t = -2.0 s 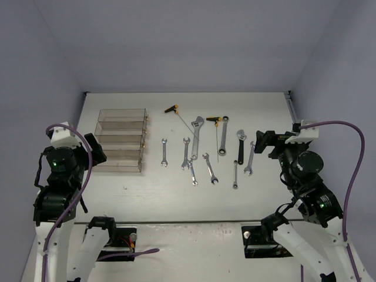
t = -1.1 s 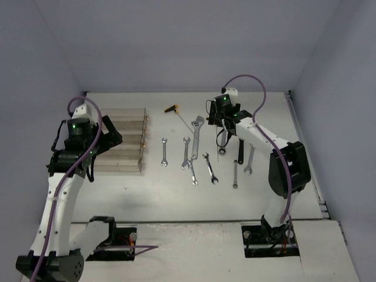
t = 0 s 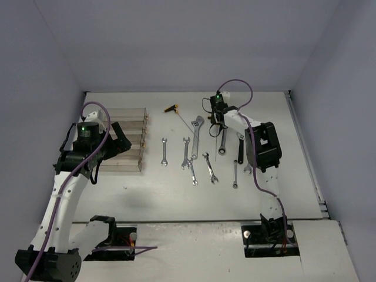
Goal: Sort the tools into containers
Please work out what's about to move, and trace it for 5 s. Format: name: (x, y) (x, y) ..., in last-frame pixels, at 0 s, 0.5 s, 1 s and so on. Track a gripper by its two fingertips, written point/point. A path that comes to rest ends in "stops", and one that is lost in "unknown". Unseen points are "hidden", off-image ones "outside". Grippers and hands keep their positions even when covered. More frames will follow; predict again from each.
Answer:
small yellow-black T-handle hex key: (216, 131) (220, 123) (213, 135) (208, 144) (206, 145) (206, 145) (206, 145) (205, 147) (187, 133) (139, 114) (130, 116)
robot's left gripper: (110, 152)/(130, 144) (116, 151)/(135, 143) (142, 128)/(158, 119) (176, 128)/(190, 121) (184, 133)/(193, 128) (186, 135)/(192, 131) (189, 135)/(194, 133) (191, 136)/(193, 134) (173, 124)/(175, 123) (119, 110)/(120, 108) (111, 116)/(112, 113)
robot's right gripper: (216, 123)/(219, 123) (218, 113)/(220, 113) (204, 122)/(206, 120) (196, 134)/(198, 132) (195, 134)/(197, 133) (194, 136)/(196, 135) (194, 136)/(196, 135) (195, 137)/(197, 136) (190, 138)/(206, 127) (210, 123)/(232, 111) (208, 132)/(229, 122)

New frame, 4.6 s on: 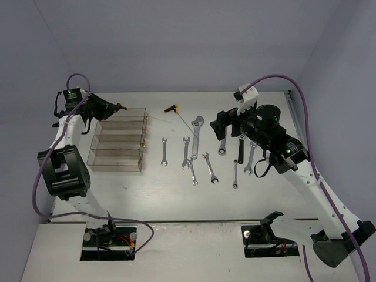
small yellow-black T-handle hex key: (135, 113) (129, 116) (123, 119) (123, 120) (123, 120) (123, 120) (123, 120) (123, 120) hidden (123, 120) (123, 120)
large yellow-black T-handle hex key: (181, 119) (181, 119) (181, 119) (181, 119) (181, 119) (181, 119) (181, 120) (185, 116) (190, 119) (192, 122) (191, 122)
robot's left gripper: (118, 111)/(119, 108) (111, 115)/(111, 113) (107, 119)/(108, 110) (97, 113)/(102, 97) (109, 140)/(126, 129) (103, 158)/(123, 150) (105, 157)/(125, 149) (118, 148)/(136, 141) (136, 132)/(152, 125) (154, 118)/(166, 109) (163, 110)/(173, 102)
robot's right gripper: (210, 124)/(232, 112) (208, 132)/(229, 122) (205, 134)/(226, 125) (194, 123)/(211, 114) (179, 118)/(190, 112) (180, 126)/(187, 122) (184, 124)/(185, 123) (187, 122)/(189, 121) (192, 122)/(193, 122) (195, 126)/(196, 125) (194, 127)/(196, 127)

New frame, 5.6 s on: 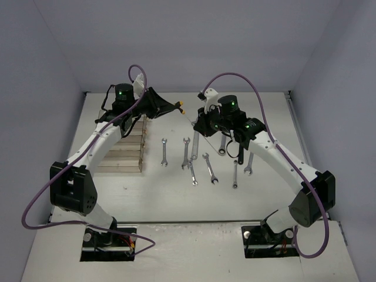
large yellow-black T-handle hex key: (190, 122) (179, 116) (132, 107) (127, 111) (123, 111) stops
robot's left gripper: (173, 109)/(175, 107) (160, 105)/(162, 103) (116, 106)/(117, 103) (110, 112)/(111, 109) (106, 116)/(107, 109) (102, 119)/(105, 109) (93, 113)/(100, 104) (102, 119)/(113, 116) (99, 120)/(110, 118) (102, 119)/(109, 118) (104, 118)/(108, 118)
robot's right gripper: (194, 128)/(195, 127) (189, 130)/(206, 119) (207, 123)/(229, 114) (208, 126)/(230, 117) (207, 127)/(228, 118) (206, 128)/(227, 119) (205, 128)/(226, 120) (204, 130)/(224, 122) (204, 130)/(224, 122) (202, 131)/(223, 123) (201, 133)/(221, 125)

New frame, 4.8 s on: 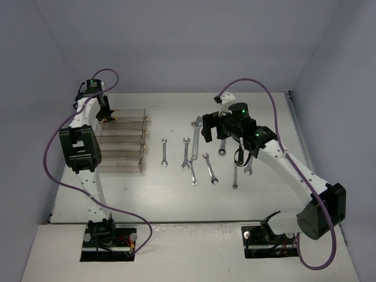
robot's left gripper: (104, 118)/(108, 118) (104, 118)/(107, 118) (103, 118)/(106, 118) (96, 115)/(105, 114) (94, 112)/(111, 106) (126, 137)/(145, 135) (128, 144)/(148, 143) (139, 140)/(158, 140) (141, 141)/(161, 142) (142, 142)/(162, 142) (152, 143)/(170, 144)
robot's right gripper: (202, 132)/(222, 124) (201, 133)/(221, 125) (201, 133)/(221, 125) (201, 133)/(221, 125) (208, 127)/(230, 125) (215, 128)/(234, 130) (208, 132)/(225, 134) (226, 140)/(241, 143) (231, 148)/(245, 150) (235, 146)/(246, 148) (238, 146)/(242, 146)

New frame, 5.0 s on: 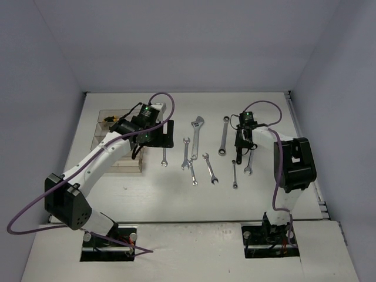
black-handled adjustable wrench: (239, 146) (235, 140) (216, 141) (206, 143) (204, 144) (197, 141) (164, 135) (131, 128) (125, 126) (126, 129) (126, 130)
robot's left gripper: (153, 143)/(172, 144) (168, 138)/(185, 137) (183, 134)/(198, 128) (190, 135)/(203, 127) (194, 132)/(203, 127) (198, 128)/(200, 126) (140, 117)/(141, 114) (115, 122)/(115, 119) (116, 124)/(116, 122) (113, 132)/(113, 126) (108, 132)/(111, 116)
robot's right gripper: (238, 146)/(241, 147) (234, 139)/(238, 139) (213, 142)/(217, 141) (204, 142)/(208, 142) (201, 142)/(204, 141) (199, 139)/(204, 138) (200, 131)/(215, 128) (205, 136)/(221, 133) (208, 135)/(224, 132) (211, 134)/(228, 132) (222, 127)/(241, 129)

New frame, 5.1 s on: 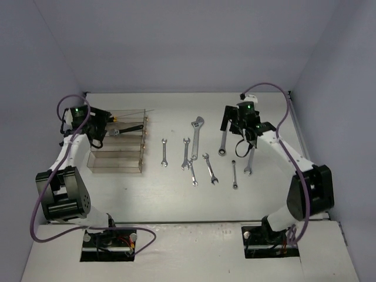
large silver ring wrench: (224, 136) (224, 136) (224, 136) (223, 138) (220, 146) (216, 146) (211, 146) (207, 146) (204, 146) (181, 142) (137, 127)
robot's left gripper: (106, 130)/(111, 114) (126, 132)/(143, 126) (124, 138)/(142, 136) (136, 139)/(153, 139) (157, 135)/(173, 132) (175, 137)/(189, 131) (185, 134)/(197, 127) (192, 130)/(203, 122) (201, 126)/(203, 125) (163, 125)/(165, 124) (110, 119)/(110, 117)
robot's right gripper: (223, 125)/(241, 128) (220, 131)/(232, 134) (220, 134)/(228, 136) (222, 134)/(225, 135) (218, 149)/(221, 148) (215, 149)/(218, 148) (208, 143)/(211, 142) (202, 144)/(205, 143) (201, 142)/(204, 141) (199, 132)/(213, 128) (207, 128)/(222, 124)

